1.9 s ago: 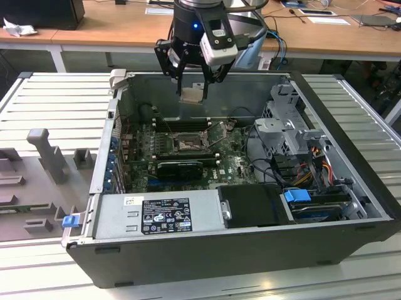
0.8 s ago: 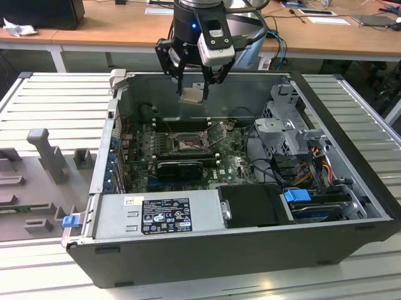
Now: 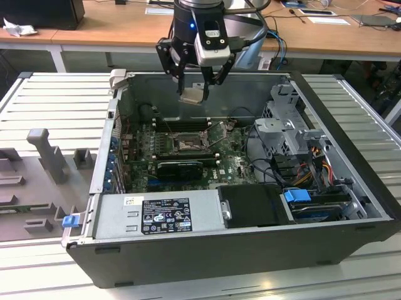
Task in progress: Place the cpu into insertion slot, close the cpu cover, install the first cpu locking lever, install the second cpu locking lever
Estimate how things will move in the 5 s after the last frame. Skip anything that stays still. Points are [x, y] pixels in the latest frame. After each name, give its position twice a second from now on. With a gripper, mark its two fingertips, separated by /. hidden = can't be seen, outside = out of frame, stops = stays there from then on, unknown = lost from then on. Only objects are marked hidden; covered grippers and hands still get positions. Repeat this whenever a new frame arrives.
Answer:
square silver CPU chip: [192, 96] [193, 97] [194, 97] [194, 98] [195, 98] [195, 98] [195, 99] [195, 101] [195, 103] stops
gripper: [204, 98]/[183, 94] [204, 99]/[184, 94] [205, 101]/[186, 93] [205, 101]/[187, 93] [205, 103]/[189, 94] [205, 104]/[190, 94] [205, 105]/[191, 95] [205, 108]/[191, 97] [204, 110]/[193, 98] [204, 111]/[194, 99] [203, 113]/[195, 100]

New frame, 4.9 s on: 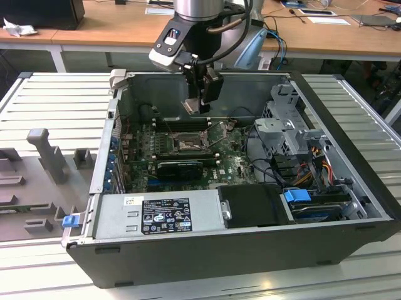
square silver CPU chip: [195, 106] [195, 107] [195, 108] [195, 110] [195, 112] [195, 114] [195, 116] stops
gripper: [203, 113]/[195, 100] [203, 114]/[194, 102] [203, 116]/[195, 103] [202, 118]/[196, 105] [201, 119]/[197, 106] [201, 122]/[197, 109] [201, 124]/[197, 111] stops

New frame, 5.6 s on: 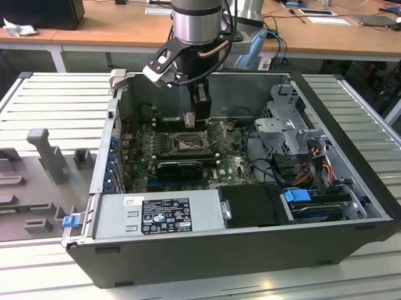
square silver CPU chip: [194, 119] [194, 121] [194, 123] [194, 127] [193, 130] [193, 132] [191, 133] [190, 135] [189, 137] stops
gripper: [200, 128]/[197, 115] [199, 129]/[197, 115] [199, 131]/[196, 118] [197, 137]/[196, 123] [197, 141]/[195, 127] [196, 141]/[195, 128] [194, 142]/[193, 129] [193, 143]/[191, 130] [191, 145]/[190, 133] [191, 147]/[190, 135] [191, 148]/[190, 136]

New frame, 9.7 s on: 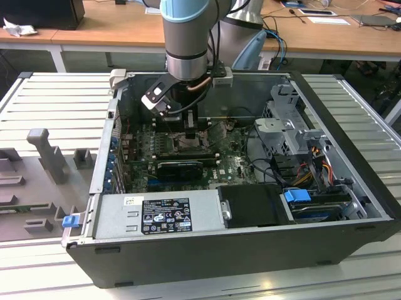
gripper: [191, 139]/[191, 139] [191, 138]/[191, 138] [192, 137]/[192, 136] [192, 135]/[192, 135] [194, 134]/[194, 134] [195, 134]/[195, 134] [196, 134]/[196, 134] [197, 134]/[197, 134] stops

